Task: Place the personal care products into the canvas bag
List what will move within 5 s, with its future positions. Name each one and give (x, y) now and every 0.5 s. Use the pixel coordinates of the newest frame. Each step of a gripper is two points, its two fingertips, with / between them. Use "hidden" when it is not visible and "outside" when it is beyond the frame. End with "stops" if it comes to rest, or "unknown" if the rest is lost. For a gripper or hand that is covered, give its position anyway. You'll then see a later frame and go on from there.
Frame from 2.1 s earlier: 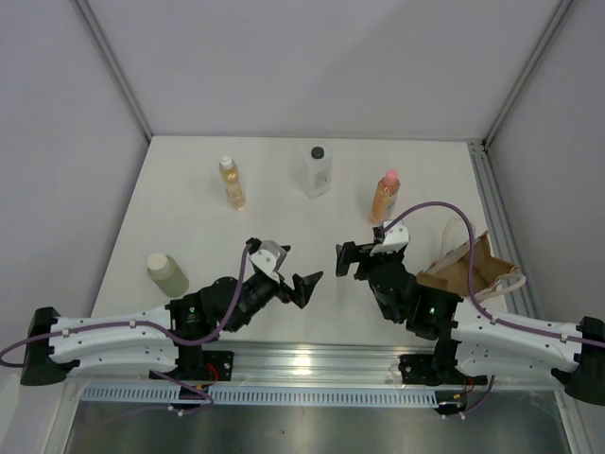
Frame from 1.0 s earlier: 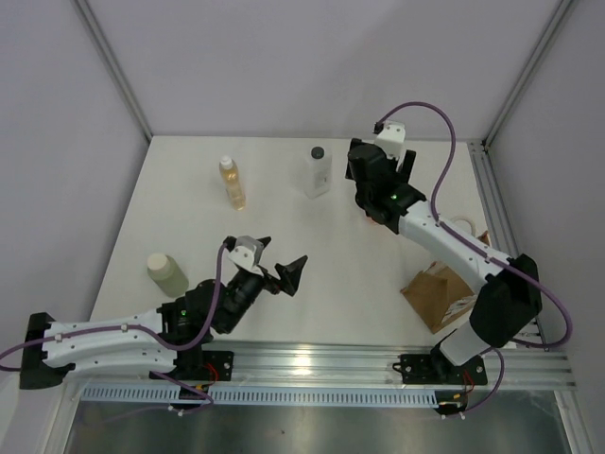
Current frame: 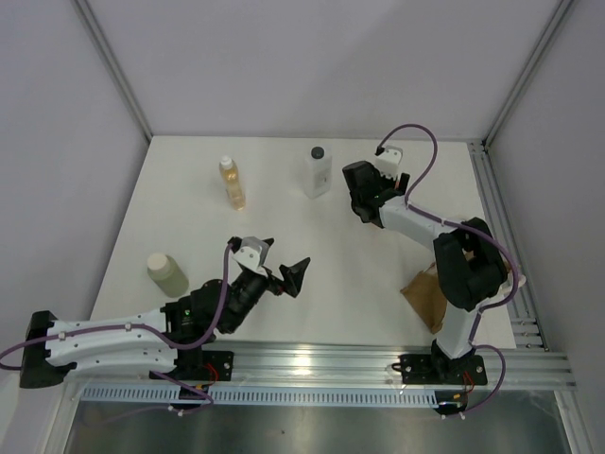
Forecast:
orange bottle with pink cap: (385, 199) (385, 199) hidden hidden (352, 261) (346, 264) (347, 266) (393, 215) (479, 219) hidden hidden
robot's right gripper: (377, 186)/(402, 194) (382, 183)/(399, 189) (378, 202)/(396, 206) (351, 231)/(370, 229) (335, 249)/(353, 244) (325, 253)/(348, 245) (330, 254)/(347, 248) (379, 197)/(402, 195) (483, 182)/(510, 191) (489, 213)/(511, 224) (488, 226)/(506, 239)

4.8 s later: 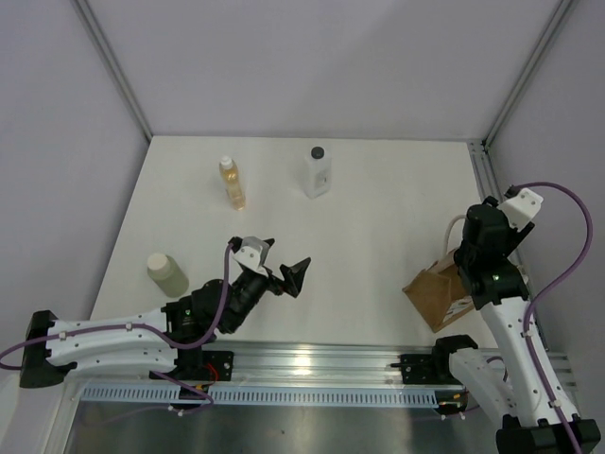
clear bottle with black cap: (318, 174) (318, 174) (318, 174) (318, 174) (318, 174) (318, 174) (318, 174) (318, 174) (318, 174) (321, 183) (332, 210)
robot's left gripper: (274, 239)/(308, 257) (274, 239)/(308, 257) (274, 239)/(308, 257) (274, 239)/(308, 257) (274, 239)/(308, 256) (270, 237)/(305, 253) (265, 237)/(299, 252) stops
robot's right gripper: (491, 218)/(511, 231) (488, 229)/(505, 242) (487, 227)/(499, 238) (488, 222)/(502, 236) (453, 175)/(486, 192) (353, 174)/(390, 175) (306, 151)/(339, 143) (306, 170)/(334, 157) (304, 169)/(329, 156) (303, 169)/(321, 158) (315, 203)/(334, 190)

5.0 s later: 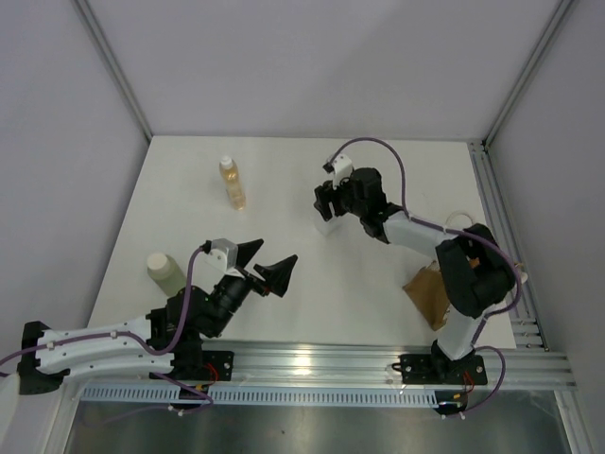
clear bottle with black cap: (330, 210) (366, 214) (412, 214) (441, 208) (466, 229) (465, 245) (466, 252) (453, 255) hidden hidden hidden
robot's left gripper: (263, 240)/(295, 254) (264, 240)/(297, 254) (259, 238)/(293, 252) (257, 237)/(291, 250) (256, 237)/(289, 249) (254, 236)/(287, 249) stops
robot's right gripper: (315, 203)/(334, 190) (349, 224)/(372, 209) (406, 203)/(437, 197) (430, 192)/(466, 186) (460, 215)/(498, 216) (459, 228)/(494, 232) (459, 236)/(493, 241) (436, 238)/(468, 240) (432, 243)/(462, 246) (433, 245)/(462, 250) (432, 246)/(461, 251)

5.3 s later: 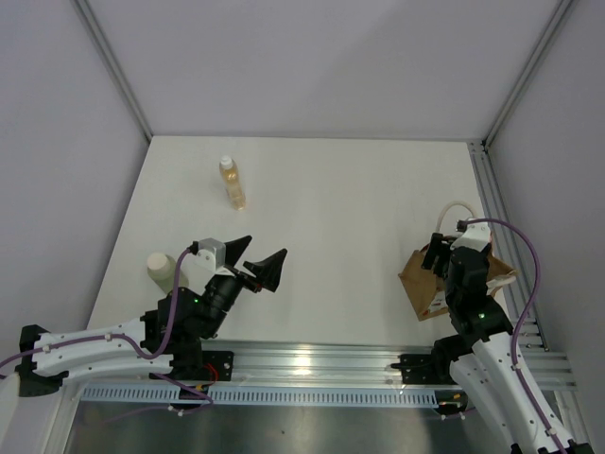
amber bottle with white cap: (233, 184) (233, 184) (233, 184) (233, 184) (233, 184) (233, 184) (233, 184) (238, 188) (276, 215) (317, 261) (328, 276)
robot's left gripper: (251, 236)/(285, 248) (252, 236)/(285, 248) (258, 237)/(292, 249) (232, 219)/(268, 217) (218, 187)/(250, 176) (216, 176)/(244, 166) (219, 167)/(245, 160) (225, 175)/(240, 171) (252, 193)/(269, 192) (313, 248)/(328, 258) (316, 245)/(343, 266)
robot's right gripper: (432, 246)/(462, 252) (436, 230)/(470, 239) (412, 183)/(440, 188) (333, 244)/(358, 233) (339, 260)/(359, 245) (349, 256)/(369, 241) (349, 255)/(369, 241) (352, 254)/(372, 240) (356, 253)/(376, 239) (363, 250)/(385, 237) (362, 234)/(390, 231)

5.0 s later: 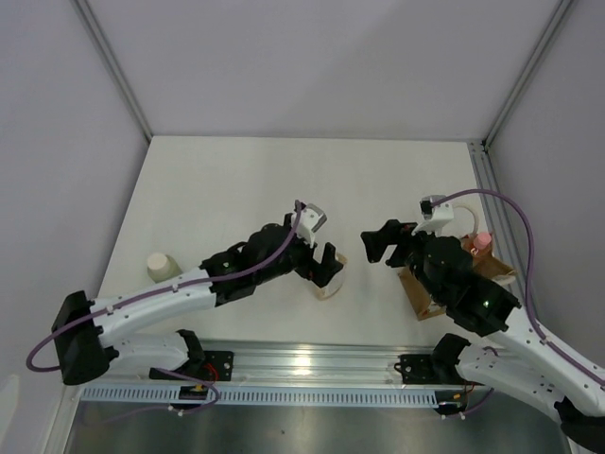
amber bottle with white cap: (329, 277) (329, 277) (329, 277) (329, 277) hidden hidden hidden hidden hidden (385, 262) (377, 277)
robot's left gripper: (315, 244)/(342, 265) (252, 232)/(287, 241) (214, 232)/(250, 231) (208, 233)/(244, 231) (203, 234)/(239, 231) stops
robot's right gripper: (363, 233)/(392, 231) (344, 237)/(376, 234) (329, 240)/(359, 247) (316, 246)/(346, 258) (319, 258)/(344, 269) (319, 257)/(338, 265) (321, 259)/(339, 263) (335, 257)/(355, 257) (347, 257)/(368, 256) (398, 228)/(419, 233) (361, 264)/(381, 263)

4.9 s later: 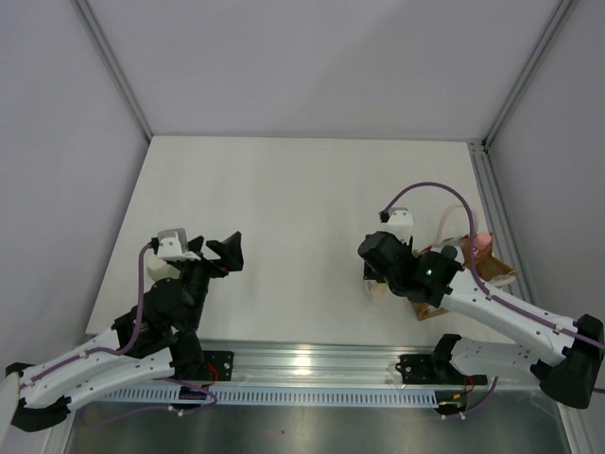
amber bottle with white cap: (382, 276) (357, 282) (352, 283) (351, 275) (375, 258) (446, 238) (482, 251) (480, 265) (478, 270) (473, 274) (472, 274)
robot's right gripper: (369, 262)/(389, 262) (347, 273)/(366, 271) (335, 271)/(363, 269) (339, 270)/(357, 269) (351, 235)/(372, 236) (447, 215)/(469, 225) (493, 226)/(513, 241) (493, 243)/(510, 258) (494, 247)/(510, 262) (494, 251)/(508, 267) (494, 244)/(512, 268)

